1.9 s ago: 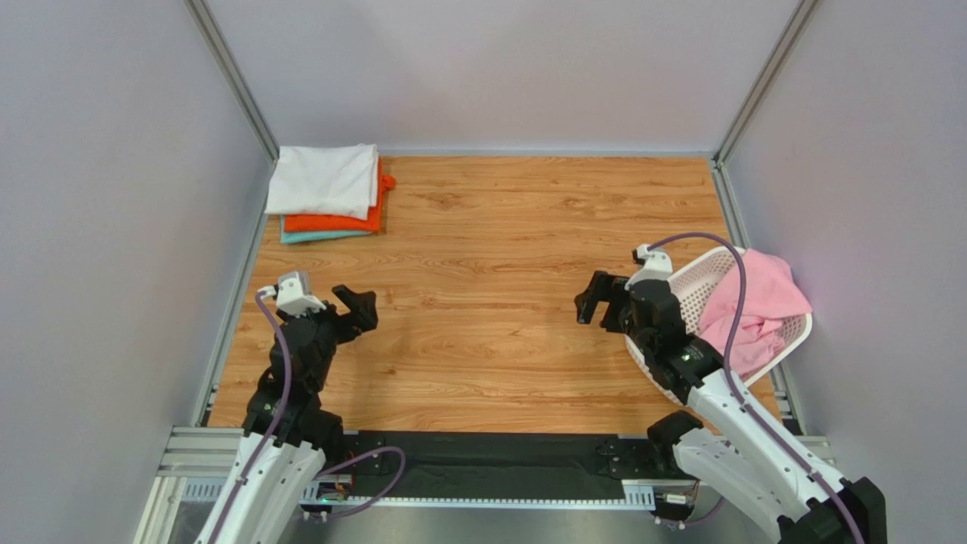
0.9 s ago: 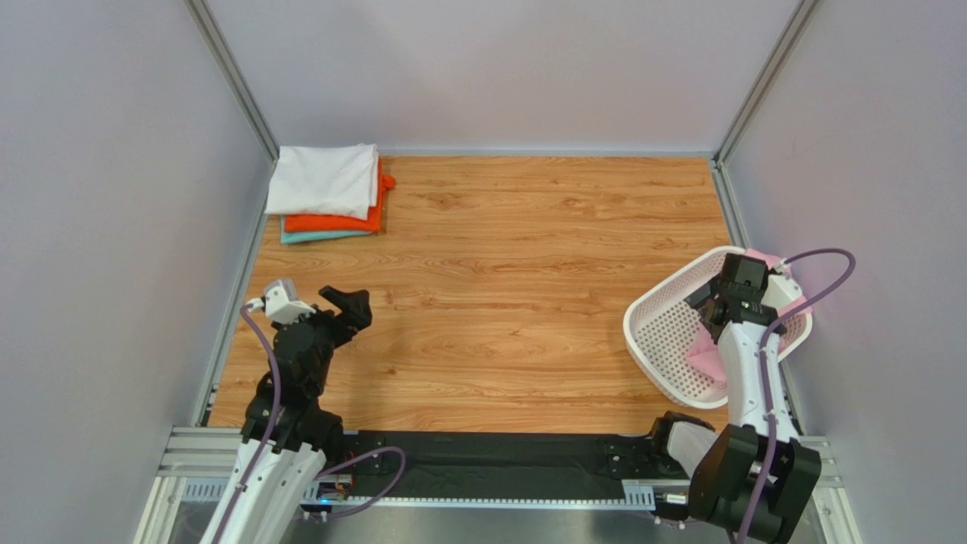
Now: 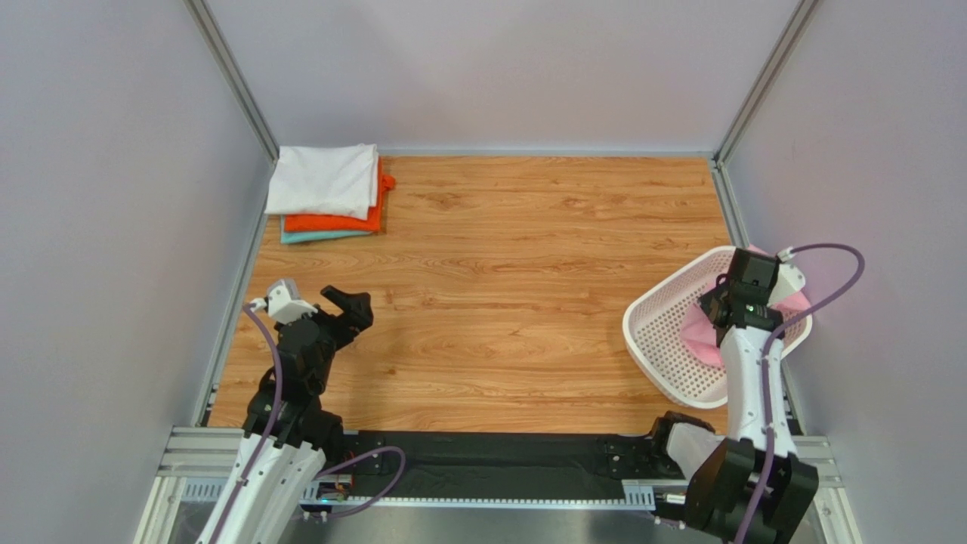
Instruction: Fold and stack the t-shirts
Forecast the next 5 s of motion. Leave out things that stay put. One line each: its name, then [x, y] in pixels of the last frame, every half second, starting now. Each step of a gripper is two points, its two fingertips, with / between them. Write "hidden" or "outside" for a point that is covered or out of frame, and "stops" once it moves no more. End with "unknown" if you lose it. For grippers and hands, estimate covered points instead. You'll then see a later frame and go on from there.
pink t-shirt: [740, 310] [689, 242] [502, 224] [504, 257] [508, 277] [508, 277] [508, 274] [505, 272] [505, 272] [512, 271] [516, 270]
robot's left gripper: [334, 315]/[365, 294] [333, 320]/[366, 298] [333, 322]/[366, 300] [332, 330]/[367, 307] [333, 331]/[368, 308] [333, 331]/[367, 308] [335, 331]/[369, 308] [388, 323]/[421, 314] [440, 316]/[473, 315] [456, 322]/[484, 323] [466, 319]/[468, 319]
robot's right gripper: [714, 306]/[714, 306] [687, 189]/[687, 189] [520, 161]/[521, 160] [536, 247]/[579, 243] [460, 329]/[499, 309] [456, 338]/[478, 329] [477, 311]/[477, 311] [531, 264]/[531, 264] [565, 270]/[566, 270] [577, 277]/[577, 277] [575, 278]/[576, 278]

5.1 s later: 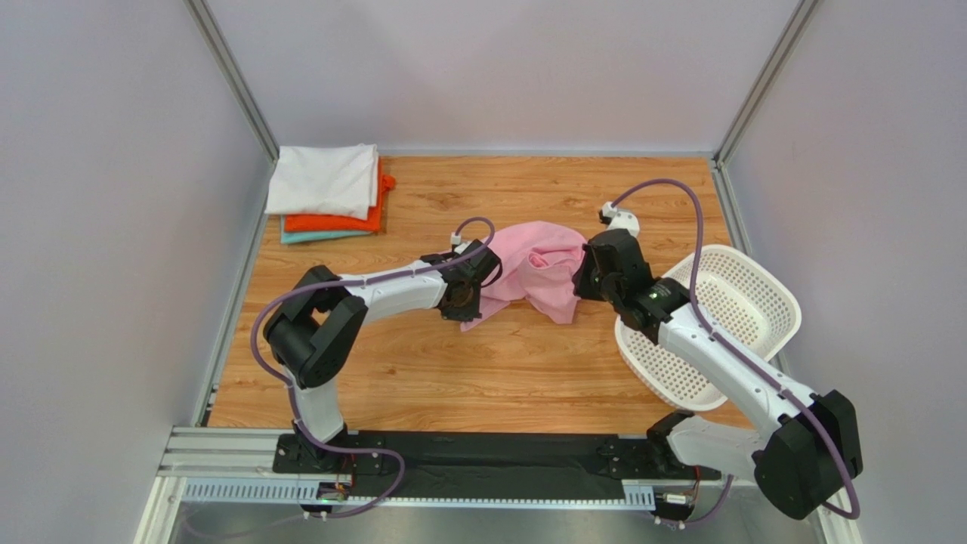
pink t-shirt: [517, 270] [521, 266] [487, 262] [477, 271] [492, 232] [496, 130] [496, 228] [496, 251] [496, 251] [492, 256] [483, 267]
robot's left gripper: [464, 318]/[464, 318] [418, 283]/[418, 283] [311, 218]/[311, 218] [240, 143]/[240, 143] [371, 79]/[371, 79] [330, 83]/[330, 83] [354, 313]/[382, 306] [349, 301]/[390, 286] [384, 293]/[423, 282] [385, 330]/[422, 315] [370, 356]/[408, 337]
robot's right gripper: [576, 277]/[577, 277] [599, 252]/[599, 252] [688, 178]/[688, 178] [711, 137]/[711, 137] [645, 100]/[645, 100] [662, 115]/[662, 115] [588, 313]/[605, 316] [573, 276]/[611, 280] [534, 302]/[574, 302] [529, 312]/[569, 311] [533, 313]/[573, 312]

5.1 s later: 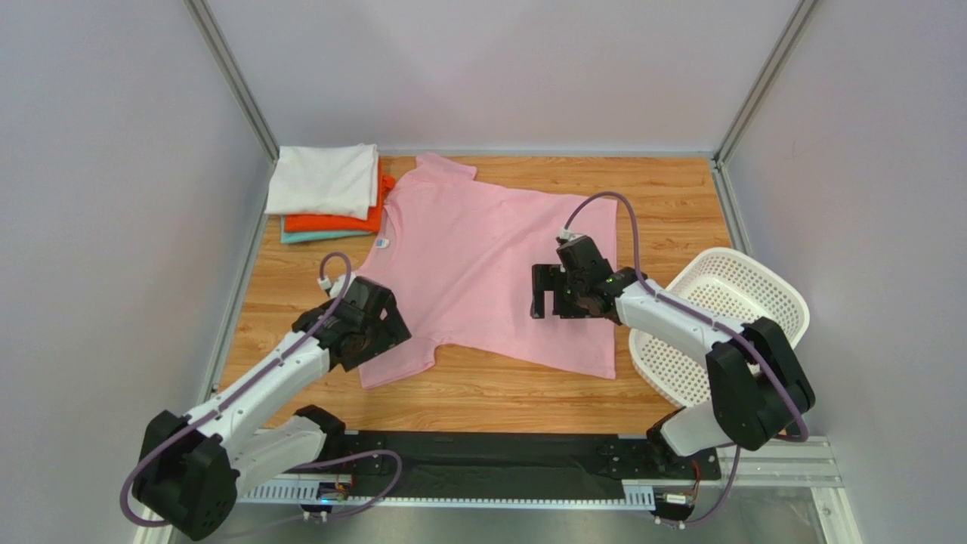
pink t-shirt: [482, 269] [482, 269] [482, 269] [482, 269] [482, 269] [482, 269] [482, 268] [485, 263] [488, 254] [489, 245] [489, 243]
robot's left gripper: [365, 357]/[403, 336] [352, 392]/[378, 373] [371, 380]/[373, 379] [371, 369]/[371, 369] [365, 370]/[365, 370] [362, 369]/[362, 369] [359, 356]/[359, 356] [373, 310]/[373, 310] [387, 255]/[387, 255] [397, 213]/[397, 213] [402, 204]/[434, 197]
robot's right gripper: [533, 312]/[573, 311] [536, 316]/[576, 315] [540, 315]/[581, 315] [540, 347]/[581, 338] [581, 375]/[606, 371] [592, 376]/[604, 374] [593, 371]/[594, 371] [586, 345]/[587, 345] [596, 307]/[596, 307] [600, 285]/[600, 285] [597, 266]/[611, 267]

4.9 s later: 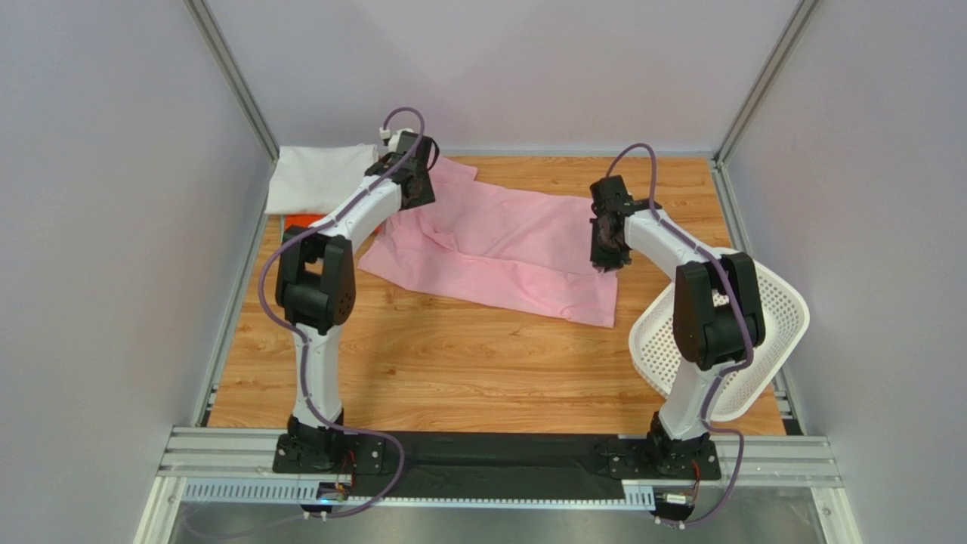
pink t-shirt: [489, 243] [489, 243] [489, 243] [483, 268] [478, 306] stops
robot's left gripper: [407, 203]/[425, 198] [402, 221]/[439, 214] [410, 258]/[445, 249] [398, 318]/[434, 306] [373, 349]/[411, 333] [364, 355]/[402, 337] [340, 376]/[377, 353] [347, 317]/[384, 292] [384, 208]/[421, 193] [387, 216]/[412, 210] [393, 223]/[406, 220]
robot's right gripper: [601, 269]/[606, 269] [549, 271]/[590, 271] [522, 303]/[561, 302] [527, 323]/[566, 320] [531, 354]/[570, 345] [537, 337]/[578, 331] [539, 339]/[580, 333] [545, 318]/[587, 314] [556, 291]/[598, 294] [568, 291]/[609, 298] [569, 293]/[609, 299]

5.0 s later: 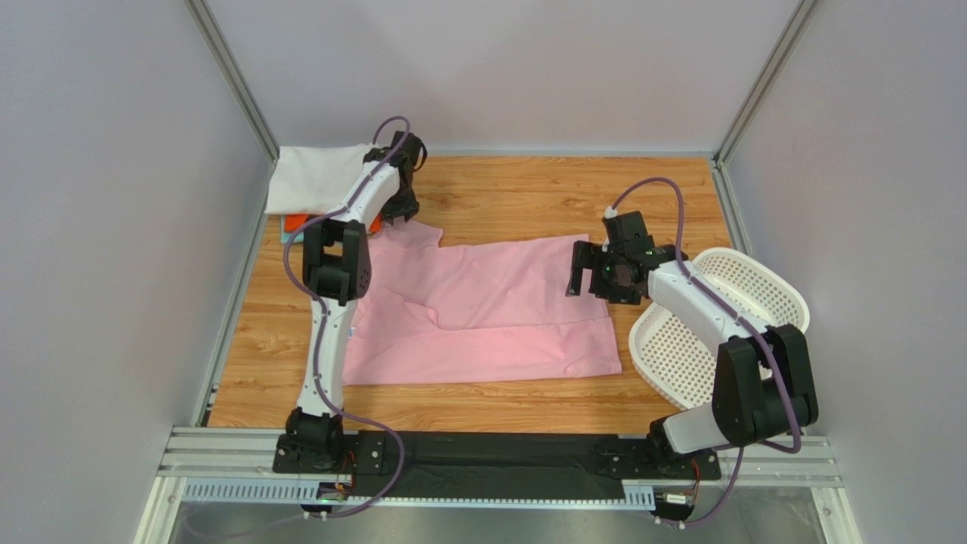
pink t-shirt: [473, 310] [473, 310] [473, 310] [473, 310] [473, 310] [473, 311] [476, 319] [479, 330] [479, 336] stops
robot's left gripper: [393, 223]/[406, 220] [399, 222]/[399, 222] [397, 225]/[397, 225] [397, 219]/[397, 219] [396, 226]/[396, 226] [386, 241]/[386, 241] [371, 274]/[371, 274] [367, 301]/[367, 301] [369, 337]/[369, 337] [359, 373]/[391, 351] [365, 345]/[402, 324]
robot's right gripper: [569, 293]/[609, 299] [567, 286]/[608, 293] [563, 237]/[602, 245] [568, 226]/[596, 232] [581, 234]/[582, 234] [577, 244]/[577, 244] [586, 258]/[586, 258] [593, 261]/[593, 261] [598, 273]/[598, 273] [592, 293]/[613, 295] [547, 283]/[588, 282]

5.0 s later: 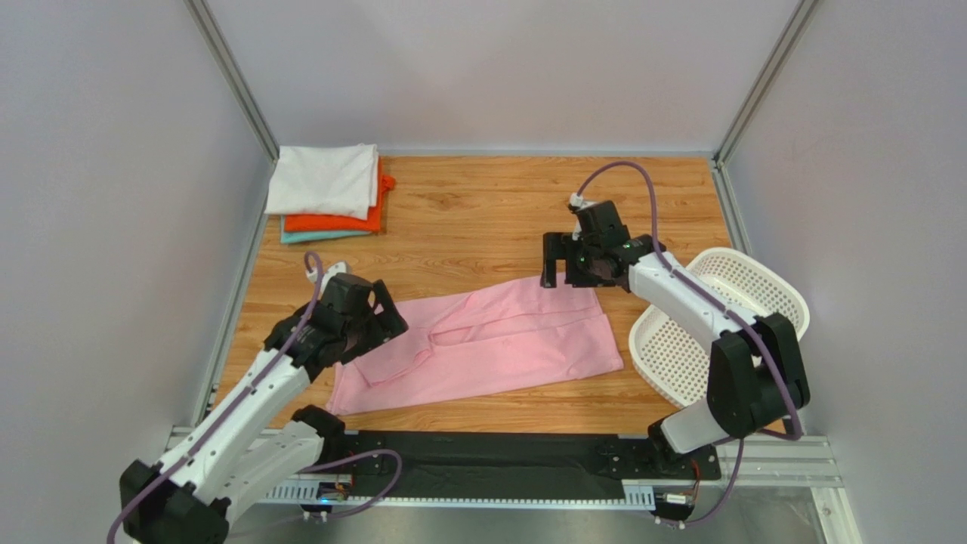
pink t-shirt: [479, 342] [479, 342] [482, 343] [491, 336] [492, 325] [493, 316] stops
robot's left gripper: [368, 345]/[405, 325] [375, 361]/[412, 342] [383, 343]/[419, 324] [438, 256]/[471, 242] [483, 230]/[513, 215] [498, 219]/[526, 202] [469, 189]/[504, 178] [410, 314]/[447, 307] [407, 388]/[440, 380] [419, 416]/[440, 410] [435, 419]/[435, 419]
robot's right gripper: [543, 283]/[583, 282] [527, 300]/[565, 299] [546, 312]/[584, 314] [530, 387]/[569, 380] [484, 447]/[514, 422] [466, 382]/[503, 357] [503, 337]/[548, 326] [527, 349]/[572, 344] [536, 404]/[576, 395] [530, 424]/[560, 412] [536, 432]/[550, 427]

